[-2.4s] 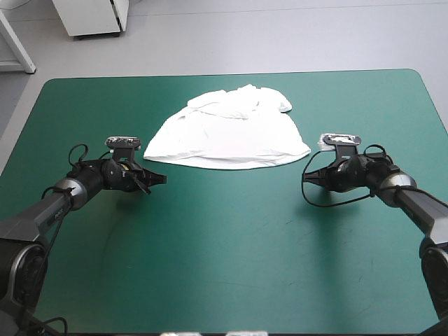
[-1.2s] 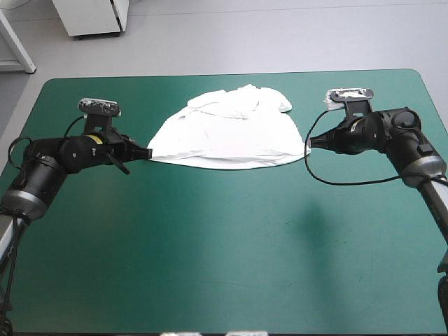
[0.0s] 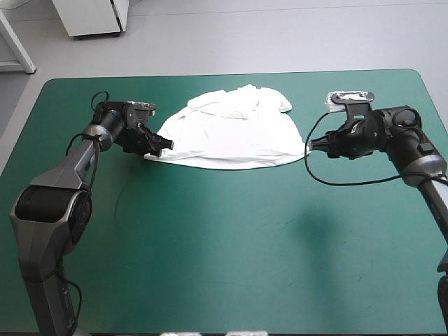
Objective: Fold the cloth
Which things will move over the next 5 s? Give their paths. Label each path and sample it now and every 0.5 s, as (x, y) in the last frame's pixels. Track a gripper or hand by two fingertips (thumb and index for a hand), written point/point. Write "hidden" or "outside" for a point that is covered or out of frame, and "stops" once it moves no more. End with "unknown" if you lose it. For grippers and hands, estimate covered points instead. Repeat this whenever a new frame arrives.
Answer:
white T-shirt: (231, 133) (231, 133) (231, 133) (230, 133) (230, 131) (232, 128) (233, 135) (220, 140) (233, 106) (221, 131) (230, 49)
left gripper: (142, 155)/(157, 155) (147, 155)/(155, 155) (150, 155)/(153, 155) (150, 155)/(153, 155) (145, 147)/(148, 147) (134, 126)/(137, 126) (114, 90)/(117, 92) (72, 52)/(76, 56) outside outside outside
right gripper: (326, 149)/(349, 150) (314, 147)/(336, 148) (305, 147)/(322, 148) (298, 149)/(305, 150) (302, 146)/(305, 147) (318, 133)/(321, 133) (352, 108)/(355, 106) (407, 75)/(411, 69) outside outside outside

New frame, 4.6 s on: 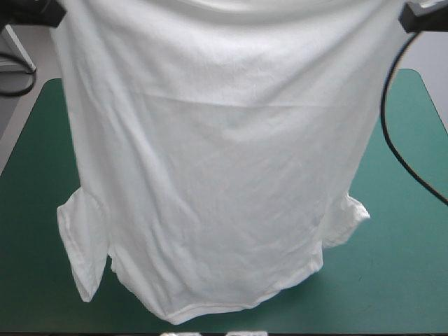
white T-shirt: (216, 140) (230, 52) (229, 81) (234, 104) (234, 134) (236, 165) (236, 184) (237, 189) stops
left gripper: outside outside (166, 42)/(169, 43) (155, 110)/(158, 110) (142, 174)/(145, 175) (133, 225)/(135, 226) (121, 249)/(133, 252) (117, 228)/(142, 231) (124, 172)/(151, 175) (132, 152)/(159, 154) (144, 163)/(161, 165)
right gripper: outside outside (328, 60)/(331, 59) (324, 128)/(327, 127) (330, 178)/(333, 177) (342, 224)/(346, 223) (345, 249)/(358, 248) (340, 224)/(365, 224) (337, 166)/(365, 167) (333, 147)/(360, 148) (332, 148)/(359, 148)

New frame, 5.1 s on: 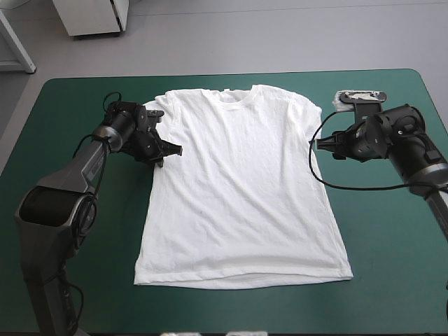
white T-shirt: (237, 189) (237, 189) (237, 189) (237, 189) (237, 189) (243, 167) (244, 133) (242, 109) (242, 72) (248, 102) (247, 128)
left gripper: (145, 165)/(162, 166) (148, 165)/(162, 166) (148, 165)/(162, 166) (151, 164)/(162, 165) (162, 160)/(165, 160) (149, 116)/(152, 116) (129, 80)/(132, 81) (121, 49)/(125, 50) (135, 13)/(139, 14) (161, 69)/(164, 70) (156, 134)/(159, 135)
right gripper: (332, 148)/(359, 148) (318, 148)/(343, 149) (303, 154)/(324, 153) (303, 159)/(318, 160) (309, 157)/(312, 157) (330, 117)/(332, 117) (352, 86)/(355, 86) (359, 57)/(362, 56) (345, 21)/(348, 20) (327, 83)/(329, 83) (325, 150)/(328, 150)

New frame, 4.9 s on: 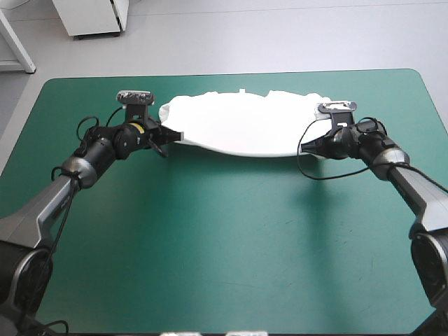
white T-shirt: (246, 123) (251, 167) (252, 186) (253, 190) (253, 190) (253, 190) (253, 190) (252, 190) (247, 190) stops
left gripper: (158, 126)/(160, 127) (144, 195)/(147, 196) (137, 235)/(154, 235) (125, 203)/(148, 204) (123, 186)/(147, 186) (127, 182)/(149, 183) (127, 181)/(150, 181) (127, 181)/(150, 181) (127, 181)/(150, 181) (127, 181)/(150, 182) (128, 184)/(150, 186)
right gripper: (323, 144)/(326, 144) (340, 198)/(343, 198) (338, 230)/(356, 230) (350, 188)/(375, 188) (362, 170)/(383, 176) (356, 179)/(375, 186) (351, 183)/(366, 188) (348, 172)/(354, 174) (302, 168)/(305, 169) (277, 188)/(284, 189) (276, 177)/(297, 177)

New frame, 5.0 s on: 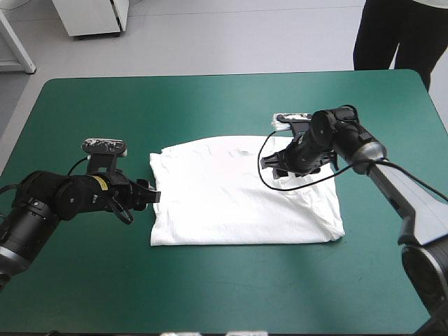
white T-shirt: (246, 191) (246, 191) (246, 191) (246, 191) (246, 191) (246, 191) (245, 191) (244, 185) (243, 166) (244, 155) (244, 153)
left gripper: (127, 183)/(150, 185) (135, 202)/(154, 204) (143, 220)/(158, 223) (151, 238)/(162, 242) (158, 240)/(162, 242) (159, 240)/(162, 242) (159, 240)/(162, 242) (159, 225)/(162, 226) (158, 178)/(161, 179) (163, 141)/(166, 141) (168, 137)/(173, 138)
right gripper: (275, 176)/(295, 176) (300, 186)/(322, 187) (326, 195)/(349, 198) (350, 204)/(375, 208) (339, 209)/(362, 213) (332, 227)/(353, 230) (327, 237)/(340, 239) (328, 221)/(331, 222) (330, 172)/(333, 173) (326, 134)/(329, 135) (318, 135)/(324, 136)
hand on the left: outside outside outside outside (160, 20)/(156, 24) (190, 27)/(186, 31) (207, 6)/(202, 8) outside outside (220, 5)/(218, 9) (221, 7)/(220, 10)
hand on the right: outside outside outside outside (326, 1)/(329, 4) (313, 18)/(316, 26) (333, 14)/(331, 19) (339, 19)/(338, 24) (323, 34)/(321, 39) (333, 17)/(332, 21) (326, 29)/(324, 35)

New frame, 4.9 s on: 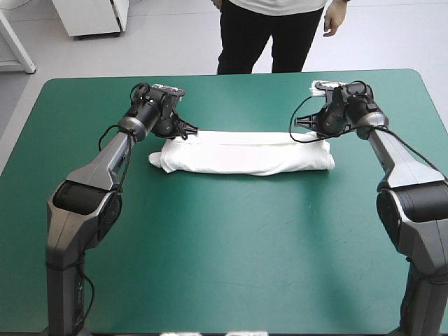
white T-shirt: (244, 153) (244, 153) (244, 153) (244, 153) (244, 153) (244, 153) (242, 148) (239, 143) (237, 139) stops
left gripper: (170, 139)/(173, 139) (156, 125)/(175, 128) (205, 135)/(211, 137) (222, 146)/(225, 147) (232, 156)/(235, 157) (236, 160)/(239, 161) (236, 160)/(239, 161) (236, 160)/(239, 161) (233, 160)/(236, 161) (201, 157)/(204, 158) (161, 166)/(163, 168)
right gripper: (318, 137)/(323, 138) (318, 122)/(338, 126) (336, 120)/(354, 125) (331, 127)/(351, 132) (321, 135)/(343, 142) (312, 149)/(334, 156) (302, 142)/(318, 148) (291, 130)/(301, 135) (282, 119)/(286, 122) (282, 117)/(286, 120) (279, 115)/(283, 118)
hand on the right: (326, 30)/(324, 36) (328, 25)/(328, 30) outside outside (324, 16)/(323, 20) (330, 12)/(329, 16) (328, 8)/(329, 12) (324, 4)/(327, 8) (322, 1)/(326, 5) (336, 4)/(338, 8) (347, 7)/(348, 11)

